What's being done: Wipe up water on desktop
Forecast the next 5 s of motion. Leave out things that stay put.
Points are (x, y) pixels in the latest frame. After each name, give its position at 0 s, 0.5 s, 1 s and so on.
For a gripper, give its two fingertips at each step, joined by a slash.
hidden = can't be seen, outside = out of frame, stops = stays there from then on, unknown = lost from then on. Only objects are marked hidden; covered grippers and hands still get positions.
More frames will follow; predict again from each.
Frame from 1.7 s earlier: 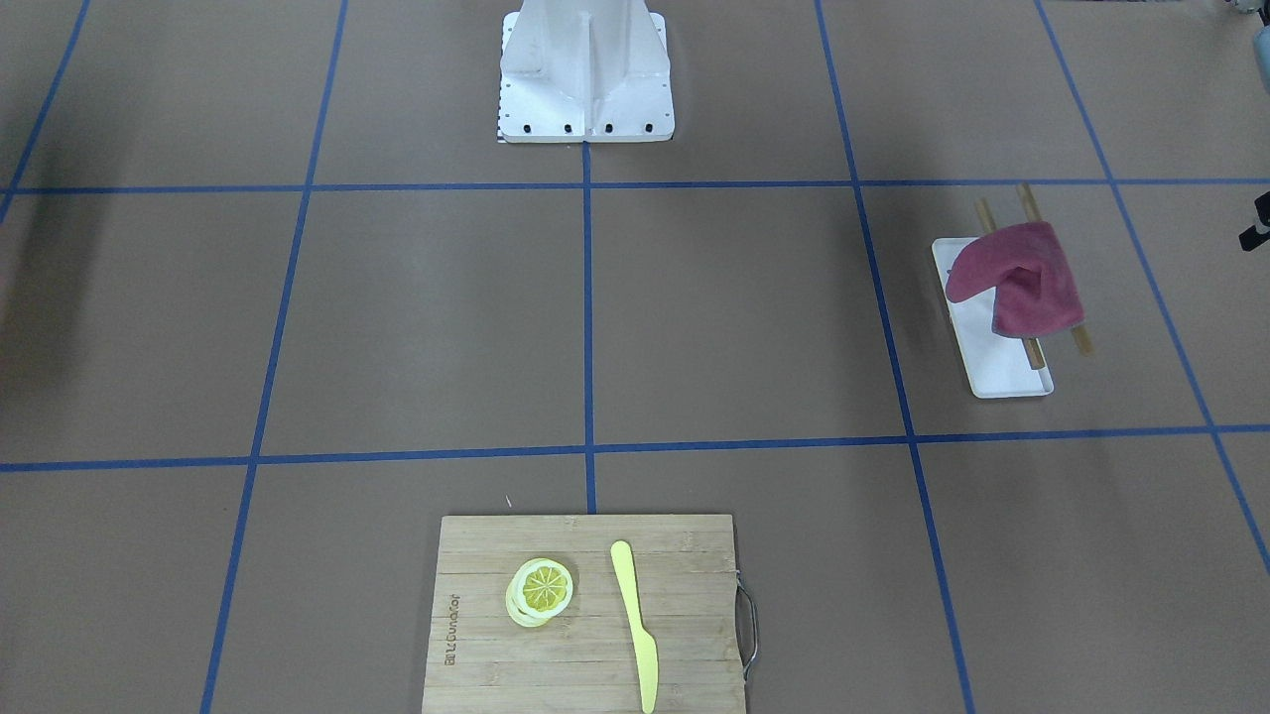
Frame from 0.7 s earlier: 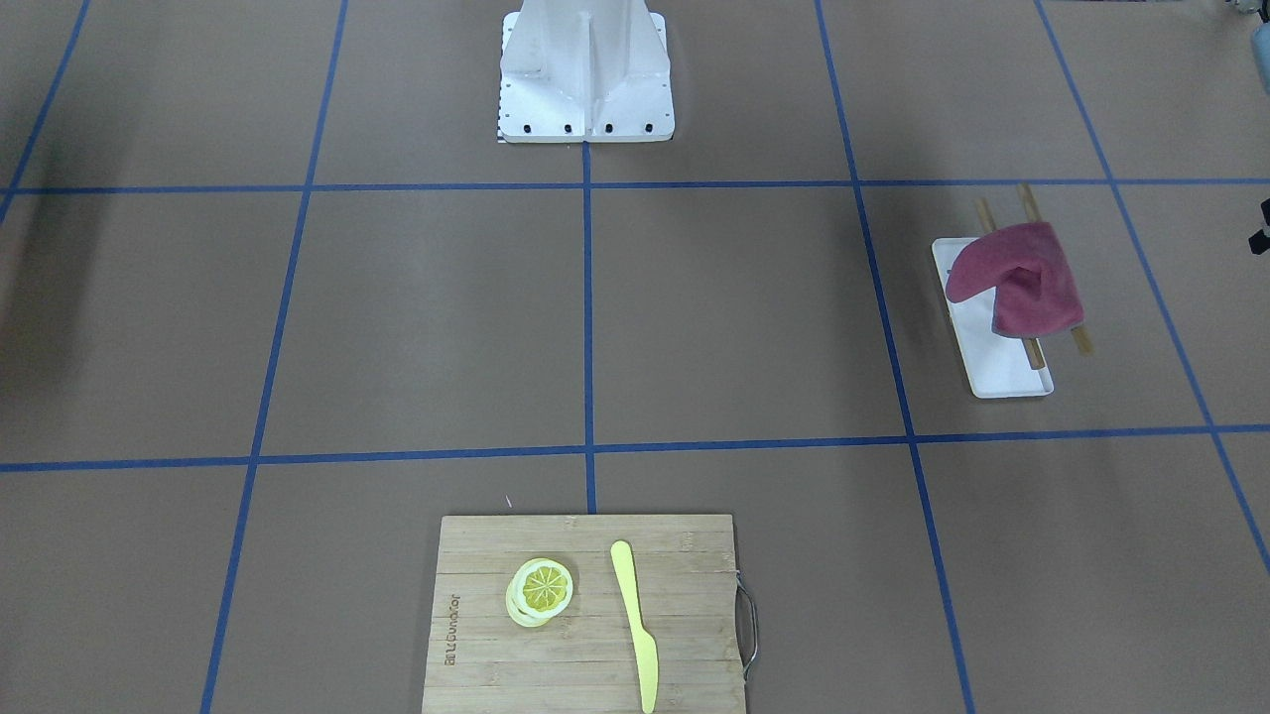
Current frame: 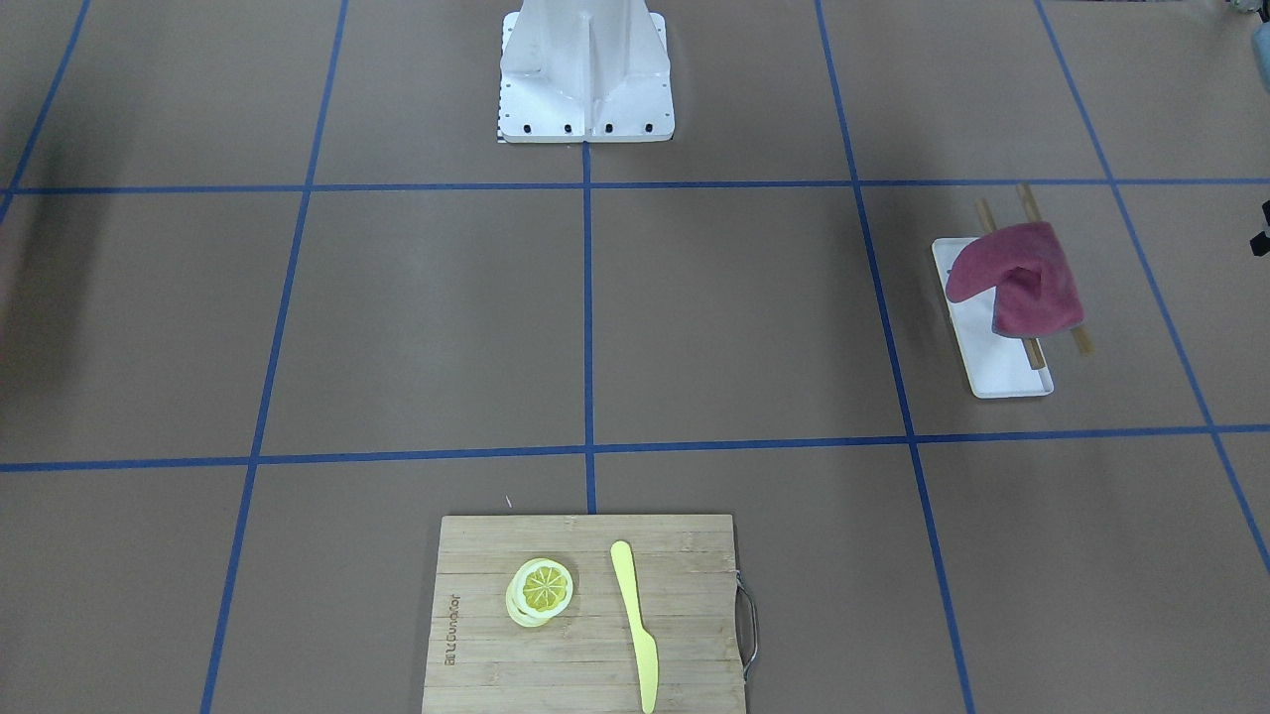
robot's left gripper: outside/(1256, 251) outside/(1255, 250) outside/(1255, 250) outside/(1254, 249) (1243, 264)/(1168, 252) (1112, 260)/(1044, 263) (1063, 249)/(1001, 264) (1043, 248)/(981, 269) (1032, 258)/(980, 274) (1074, 234)/(1010, 258) (1072, 251)/(1008, 276)

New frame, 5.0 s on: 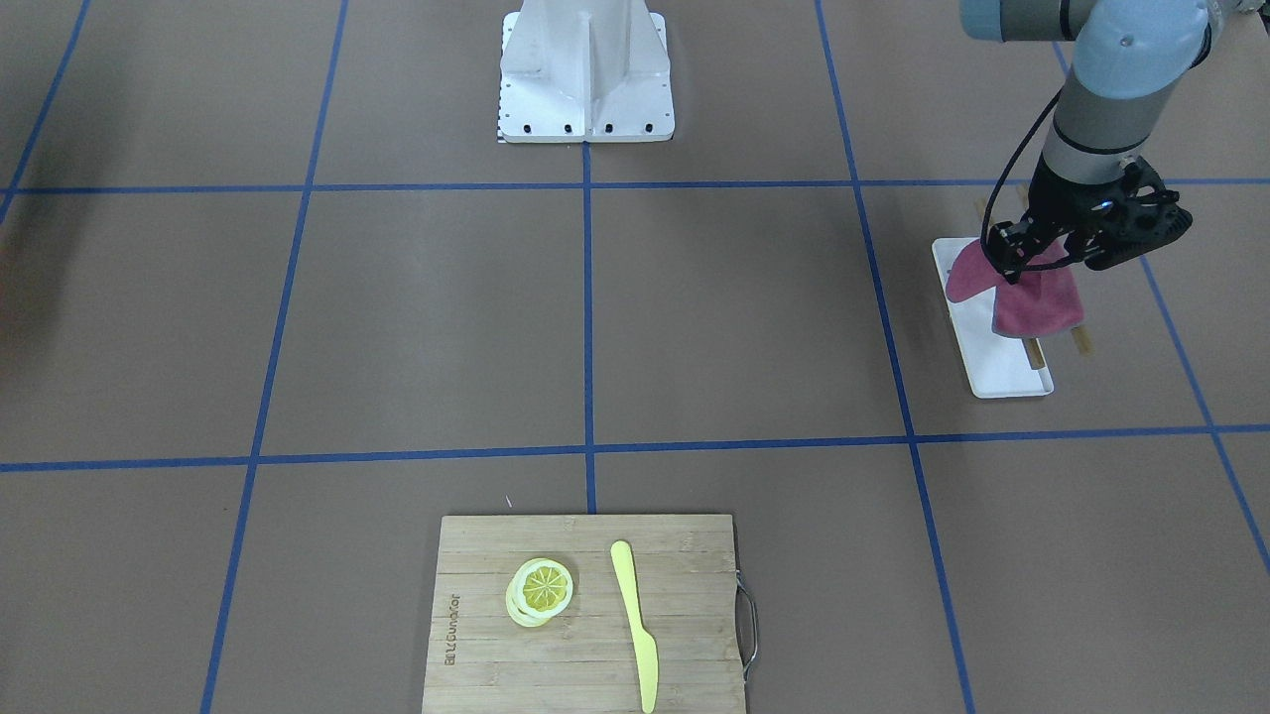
pink cloth: (1020, 278) (1020, 278) (1020, 278) (1020, 279) (1020, 280) (1020, 280) (1017, 283) (955, 278) (883, 272) (780, 269) (687, 273)
robot's left gripper: (1071, 253)/(1008, 277) (1067, 261)/(1018, 280) (1078, 265)/(1036, 283) (1075, 265)/(1034, 282) (1073, 265)/(1032, 282) (1067, 265)/(1028, 281) (1051, 268)/(1031, 276) (1023, 260)/(1022, 261) (937, 248)/(936, 248) (805, 227)/(804, 228) (630, 228)/(629, 228)

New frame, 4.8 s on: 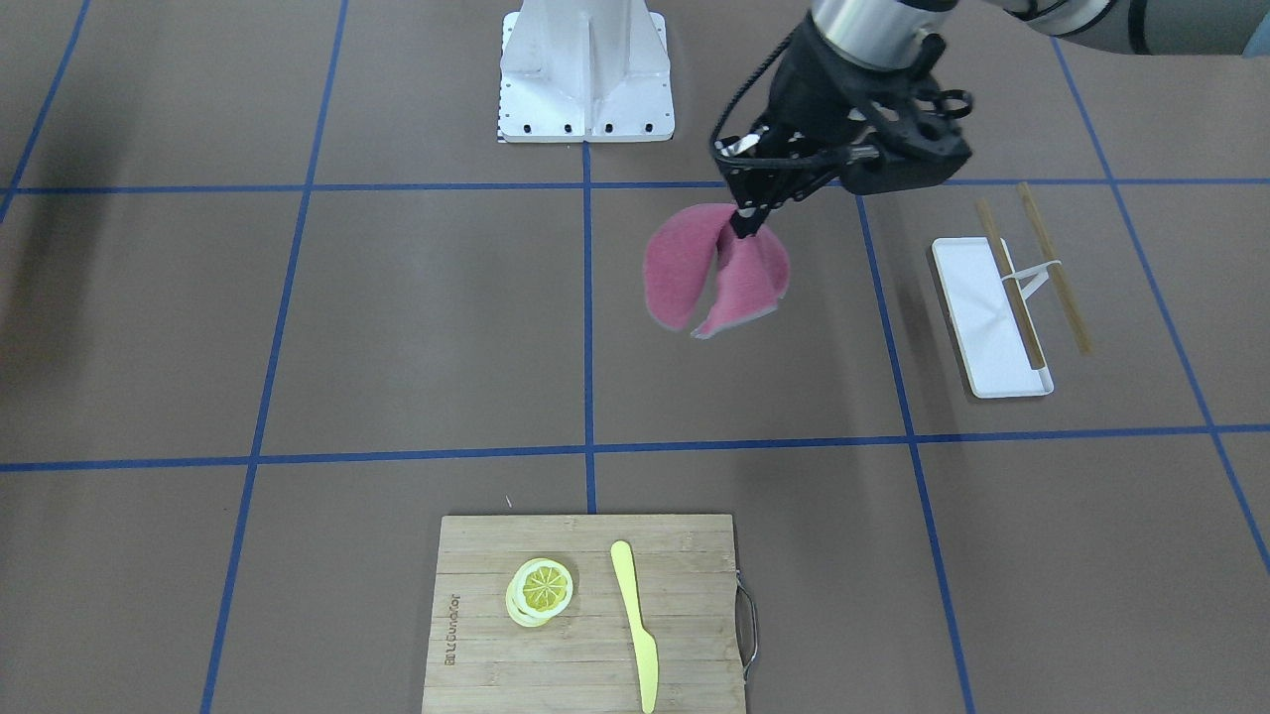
pink cloth: (714, 268) (657, 278) (600, 288) (542, 299) (537, 295) (536, 291) (536, 281) (536, 269) (536, 257) (526, 253) (492, 260)
robot's left gripper: (712, 232)/(711, 232) (583, 229)/(582, 229) (540, 257)/(539, 257) (543, 264)/(542, 264) (546, 265)/(545, 265) (547, 259)/(546, 259) (536, 241)/(535, 241) (536, 230)/(536, 230) (535, 224)/(534, 224) (554, 223)/(518, 220) (624, 218)/(535, 207)
robot's right gripper: outside (12, 262)/outside (184, 259)/(110, 303) (370, 254)/(295, 303) (478, 243)/(403, 298) (533, 233)/(462, 287) (559, 222)/(494, 272) (537, 234)/(514, 252) (530, 232)/(525, 236) (530, 228)/(524, 232) (495, 227)/(490, 231)

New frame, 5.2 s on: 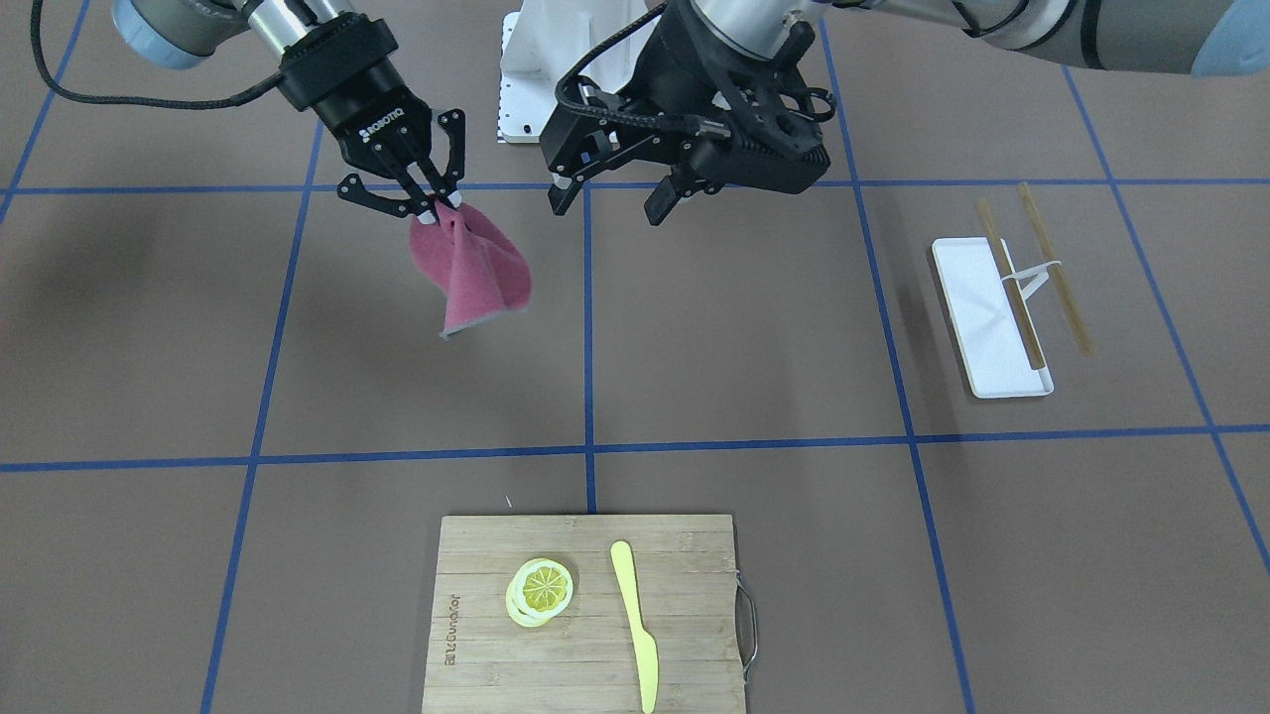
pink cloth: (470, 266) (399, 293) (333, 319) (382, 314) (431, 308) (414, 312) (336, 323) (402, 334) (462, 333) (505, 327) (402, 330)
robot's left gripper: (646, 217)/(558, 206) (707, 224)/(624, 215) (772, 242)/(693, 233) (819, 257)/(743, 250) (830, 257)/(751, 249) (829, 252)/(749, 242) (828, 248)/(748, 238) (830, 247)/(749, 237) (832, 249)/(752, 240) (895, 272)/(815, 265) (1071, 328)/(987, 319)
robot's right gripper: (467, 237)/(462, 241) (341, 284)/(335, 287) (322, 296)/(316, 298) (451, 279)/(446, 279) (464, 285)/(459, 286) (369, 306)/(364, 306) (280, 318)/(275, 319) (357, 333)/(352, 334) (473, 314)/(468, 314) (486, 317)/(481, 317) (373, 325)/(368, 325)

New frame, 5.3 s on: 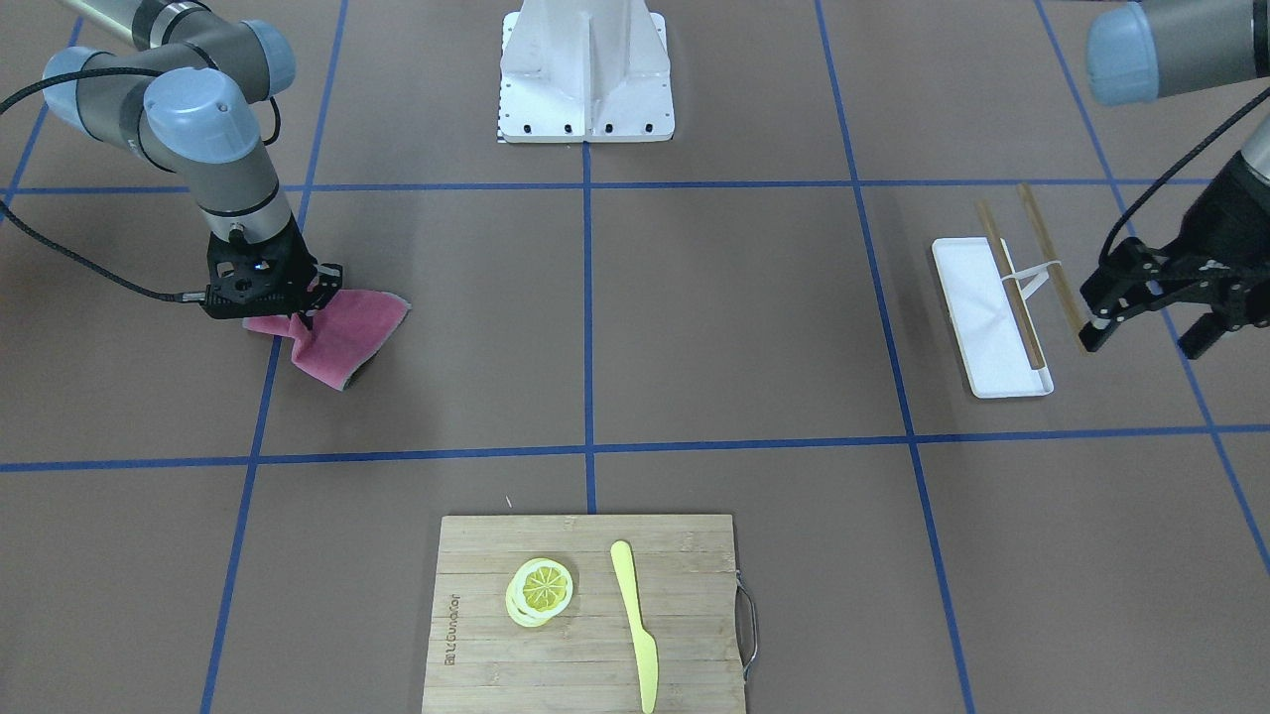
pink cloth: (335, 331) (411, 322) (442, 315) (379, 315) (316, 315) hidden hidden hidden hidden hidden hidden
robot's left gripper: (1183, 354)/(1090, 345) outside/(1214, 345) outside/(1239, 334) outside/(1245, 333) outside/(1246, 333) outside/(1244, 335) outside/(1239, 334) outside/(1235, 332) outside/(1236, 331) outside/(1239, 329) outside
robot's right gripper: (309, 325)/(304, 326) (327, 324)/(322, 324) (464, 296)/(460, 296) (445, 289)/(439, 289) (238, 293)/(232, 294) outside outside outside outside outside outside

